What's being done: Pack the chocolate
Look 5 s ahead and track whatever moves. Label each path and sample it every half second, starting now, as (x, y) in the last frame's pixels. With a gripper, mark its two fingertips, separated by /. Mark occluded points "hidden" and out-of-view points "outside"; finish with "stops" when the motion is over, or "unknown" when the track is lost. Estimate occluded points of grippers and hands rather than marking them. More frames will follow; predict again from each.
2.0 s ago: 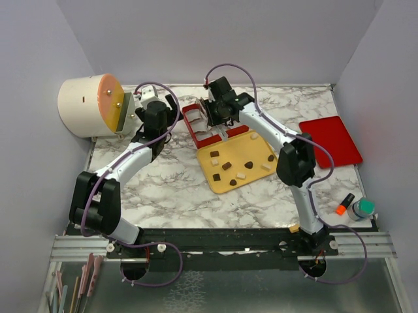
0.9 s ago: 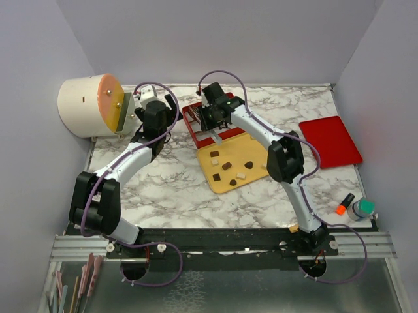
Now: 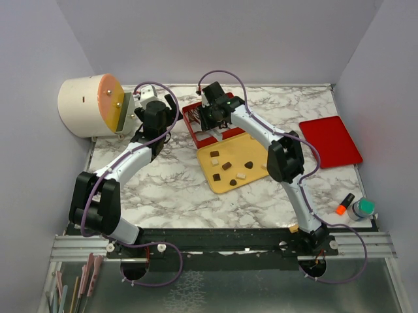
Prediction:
metal tongs: (205, 125) (210, 125) (224, 129) (233, 151) (230, 162) (228, 165) (231, 163) (237, 164) (241, 164) (239, 162) (236, 161)
brown chocolate piece: (214, 154) (214, 154) (214, 154) (214, 154) (214, 154) (216, 153) (221, 150) (223, 149) stops
robot's right gripper: (203, 129)/(209, 127) (208, 130)/(213, 127) (223, 131)/(228, 129) (230, 158)/(234, 155) (226, 167)/(231, 165) (225, 169)/(230, 167) (230, 167)/(235, 165) (235, 165)/(240, 163) (239, 166)/(246, 163) (236, 165)/(245, 161) (235, 166)/(244, 161)

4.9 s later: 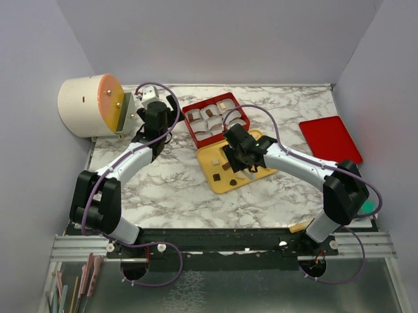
metal tongs: (236, 162) (235, 160) (235, 159) (236, 156) (235, 145) (237, 134) (241, 126) (238, 122) stops
brown chocolate piece: (224, 149) (223, 148) (224, 146) (224, 142) (223, 130) (225, 119) (231, 113) (227, 110) (228, 112) stops
robot's right gripper: (235, 167)/(244, 162) (234, 165)/(243, 160) (235, 163)/(243, 158) (234, 161)/(242, 157) (232, 150)/(240, 147) (236, 133)/(244, 130) (239, 131)/(246, 128) (236, 126)/(243, 123) stops

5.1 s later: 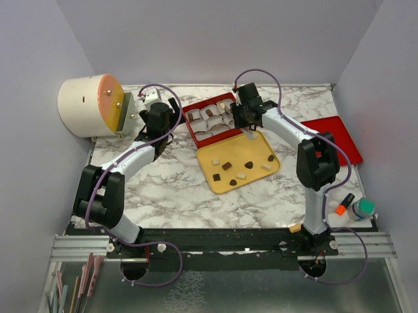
metal tongs: (239, 122) (239, 122) (240, 121) (241, 121) (244, 137) (246, 157) (246, 167) (244, 171) (242, 174) (242, 171) (243, 167)
brown chocolate piece: (227, 166) (227, 166) (227, 166) (227, 166) (227, 166) (227, 166) (227, 166) (227, 166) (227, 166) (228, 162) (229, 157)
robot's right gripper: (237, 125)/(244, 123) (237, 125)/(244, 123) (236, 125)/(244, 122) (238, 124)/(244, 122) (240, 136)/(246, 133) (244, 164)/(251, 161) (243, 172)/(252, 168) (242, 176)/(251, 171) (241, 180)/(250, 174) (242, 178)/(249, 174) (242, 172)/(249, 167)

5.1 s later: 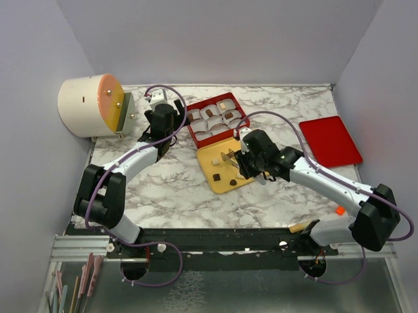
metal tongs: (243, 167) (240, 160) (233, 148) (226, 136) (229, 129) (227, 127) (226, 127) (226, 125) (229, 136) (233, 152) (233, 165)
brown chocolate piece: (229, 156) (227, 147) (220, 136) (212, 125) (218, 119) stops
robot's right gripper: (242, 171)/(249, 167) (240, 164)/(247, 159) (232, 153)/(239, 148) (222, 140)/(230, 135) (229, 133)/(237, 129) (226, 131)/(233, 128) (224, 131)/(232, 127) (224, 130)/(232, 126) (231, 132)/(238, 129) (233, 162)/(240, 158) (232, 170)/(239, 165)

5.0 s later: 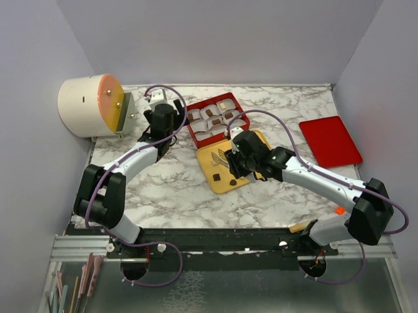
metal tongs: (233, 166) (231, 169) (229, 170) (230, 169) (230, 164) (225, 151) (218, 133) (213, 131) stops
white chocolate piece: (216, 162) (216, 162) (216, 162) (217, 160) (216, 154) (212, 140) (206, 122) (201, 123) (198, 124) stops
robot's right gripper: (232, 170)/(239, 165) (230, 174)/(237, 169) (228, 174)/(236, 169) (228, 173)/(235, 169) (229, 169)/(236, 165) (222, 152)/(229, 148) (216, 138)/(222, 134) (211, 134)/(217, 131) stops

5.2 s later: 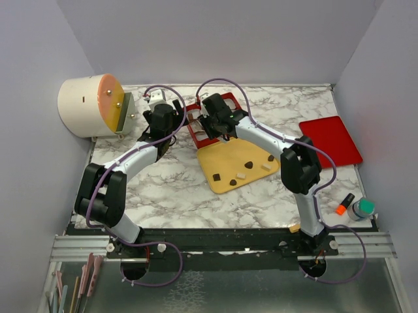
metal tongs: (211, 130) (219, 125) (251, 126) (274, 123) stops
robot's left gripper: (164, 120)/(182, 114) (164, 120)/(183, 114) (164, 120)/(183, 114) (165, 121)/(184, 113) (166, 122)/(184, 115) (167, 126)/(185, 119) stops
robot's right gripper: (209, 134)/(216, 130) (216, 130)/(222, 126) (247, 126)/(253, 123) (274, 119)/(280, 118) (273, 123)/(278, 122) (270, 124)/(277, 122) (267, 126)/(279, 124) (268, 118)/(281, 116) (284, 112)/(299, 110) (299, 139)/(313, 139) (303, 143)/(314, 144)

